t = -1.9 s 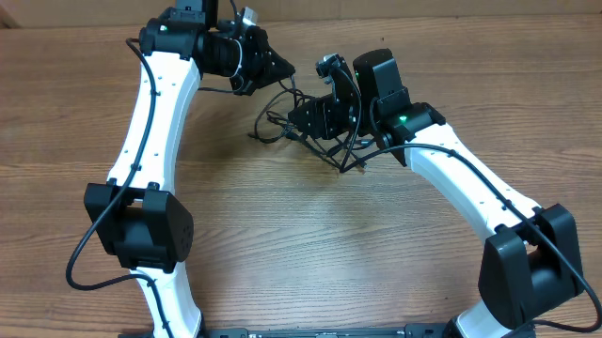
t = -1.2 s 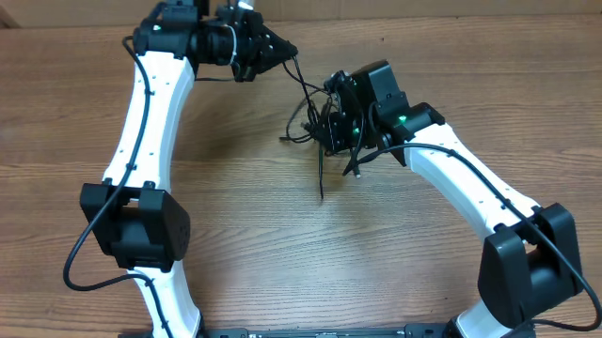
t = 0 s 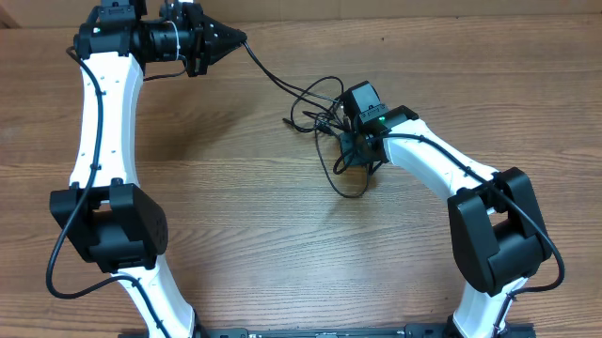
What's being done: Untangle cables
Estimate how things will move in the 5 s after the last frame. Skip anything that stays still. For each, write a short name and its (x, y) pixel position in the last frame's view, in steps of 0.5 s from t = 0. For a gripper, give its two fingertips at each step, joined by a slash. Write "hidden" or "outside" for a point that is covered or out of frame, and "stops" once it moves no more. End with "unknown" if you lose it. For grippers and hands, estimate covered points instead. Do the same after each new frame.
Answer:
black cable with slim plugs: (307, 100) (306, 105) (304, 109) (299, 109) (290, 107) (283, 122) (278, 131) (272, 135) stops
black USB cable: (340, 148) (335, 146) (331, 145) (330, 145) (323, 143) (314, 144) (307, 152) (304, 158) stops
black USB cable: (344, 127) (342, 127) (340, 127) (339, 127) (334, 127) (328, 128) stops
robot's left gripper: (243, 38)/(243, 37) (242, 49)/(242, 49) (241, 57)/(241, 56) (230, 58)/(230, 58) (210, 54)/(210, 53) (203, 85)/(203, 84) (209, 109)/(210, 109) (248, 96)/(248, 95) (233, 103)/(233, 102) (175, 121)/(176, 121) (167, 123)/(168, 121)
robot's right gripper: (352, 154)/(365, 151) (330, 117)/(362, 109) (319, 117)/(345, 110) (303, 137)/(326, 133) (302, 155)/(324, 152) (307, 135)/(317, 133) (300, 105)/(305, 104) (303, 108)/(312, 106) (288, 118)/(308, 114) (255, 144)/(276, 133) (225, 187)/(240, 170)

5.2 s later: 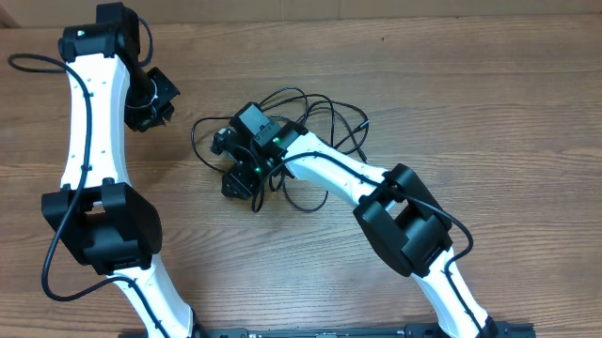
black cable with slim plugs: (269, 135) (269, 136) (269, 137) (269, 137) (269, 137) (269, 137) (269, 137) (269, 137) (277, 137) (287, 121) (295, 115)
robot's left gripper: (167, 123)/(169, 122) (175, 125)/(175, 125) (181, 122)/(181, 121) (181, 122)/(182, 121) (185, 121)/(203, 107) (202, 140)/(224, 128) (237, 130)/(237, 130) (170, 143)/(210, 125) (222, 143)/(222, 143) (240, 75)/(240, 75) (258, 64)/(258, 64)
robot's right gripper: (227, 193)/(239, 178) (219, 184)/(232, 166) (224, 181)/(237, 162) (240, 177)/(240, 177) (256, 96)/(263, 91) (283, 95)/(309, 83) (294, 92)/(326, 80) (289, 98)/(324, 85) (289, 98)/(324, 85) (283, 104)/(316, 92) (260, 119)/(285, 103)

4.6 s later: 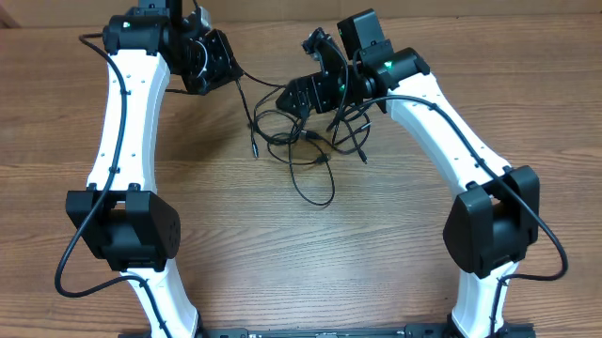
black cable with slim plugs: (290, 116) (296, 115) (297, 104) (297, 90) (306, 80) (325, 76) (336, 73) (335, 71) (335, 70) (337, 63) (352, 58)
black USB cable: (309, 153) (311, 152) (315, 149) (321, 144) (326, 143) (337, 140) (344, 139) stops
black USB cable: (328, 131) (329, 131) (331, 129) (333, 126) (339, 126) (351, 125) (358, 125) stops
robot's left gripper: (241, 73)/(241, 73) (263, 60)/(263, 60) (263, 60)/(264, 60) (247, 92)/(272, 70) (264, 106)/(292, 94) (282, 122)/(307, 111) (302, 128)/(325, 120) (286, 114)/(309, 103) (305, 114)/(326, 109) (304, 128)/(304, 128) (269, 135)/(271, 134)
robot's right gripper: (279, 108)/(310, 96) (255, 122)/(279, 106) (268, 117)/(268, 117) (274, 51)/(274, 51) (272, 32)/(272, 32) outside outside outside outside outside outside

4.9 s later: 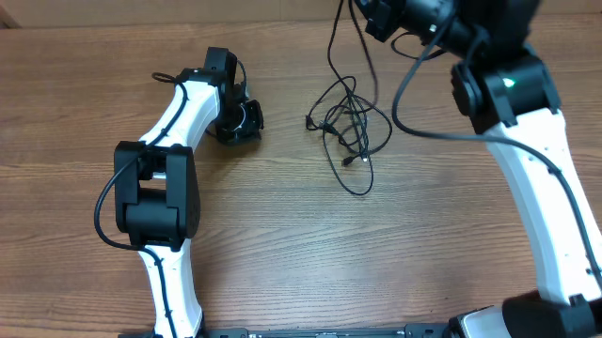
black cable with slim plugs: (352, 58) (352, 55) (374, 55) (434, 58) (470, 80) (470, 95) stops
robot's left gripper: (261, 137)/(262, 137) (298, 129)/(319, 122) (302, 143)/(324, 137) (288, 143)/(311, 138) (286, 144)/(310, 138) (283, 145)/(307, 139) (283, 145)/(307, 139) (284, 143)/(302, 137) (245, 119)/(278, 107) (238, 122)/(278, 108) (238, 123)/(278, 108)
robot's right gripper: outside outside outside outside outside (558, 89)/(561, 91) (513, 81)/(532, 93) (433, 68)/(456, 84) (397, 79)/(412, 92) (388, 88)/(400, 100) (372, 105)/(385, 119)

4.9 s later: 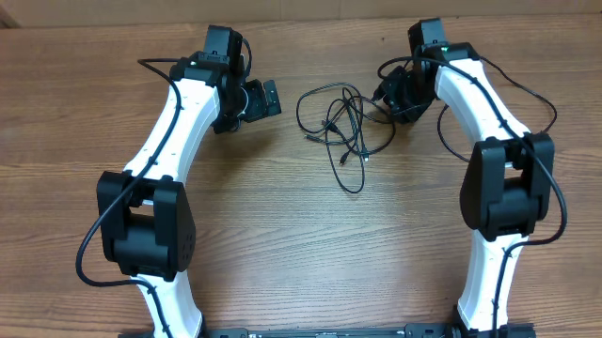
black cable with slim plugs: (470, 99) (470, 99) (470, 99) (470, 99) (470, 99) (470, 97) (474, 100) (499, 105) (513, 108) (530, 115) (532, 120)
robot's right gripper: (374, 103)/(387, 116) (371, 111)/(382, 124) (370, 112)/(380, 130) (358, 111)/(371, 134) (369, 111)/(378, 129) (376, 120)/(377, 122) (393, 100)/(393, 100) (473, 77)/(473, 77) (551, 104)/(551, 104) (573, 110)/(580, 116) (539, 94)/(564, 111)

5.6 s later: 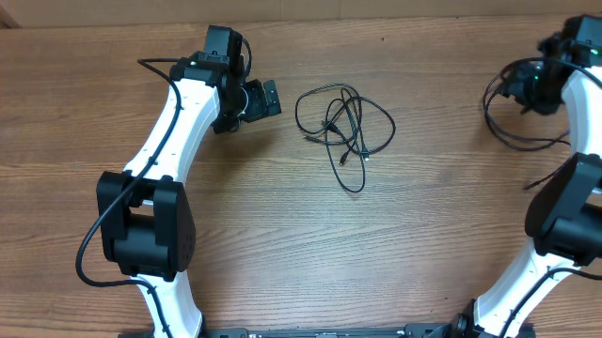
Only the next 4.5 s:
black cable with slim plugs: (533, 127) (538, 137) (543, 146) (546, 154) (549, 157) stops
robot's left gripper: (238, 123)/(278, 108) (238, 123)/(278, 108) (238, 123)/(278, 108) (238, 123)/(278, 108) (238, 123)/(278, 108) (239, 115)/(278, 101) (285, 92)/(310, 78) (340, 107)/(354, 104) (357, 117)/(360, 117) (344, 132)/(354, 130)
robot's right gripper: (500, 89)/(522, 99) (487, 87)/(510, 94) (491, 121)/(494, 122) (481, 149)/(504, 156) (473, 95)/(506, 102) (409, 86)/(440, 92) (399, 81)/(437, 88) stops

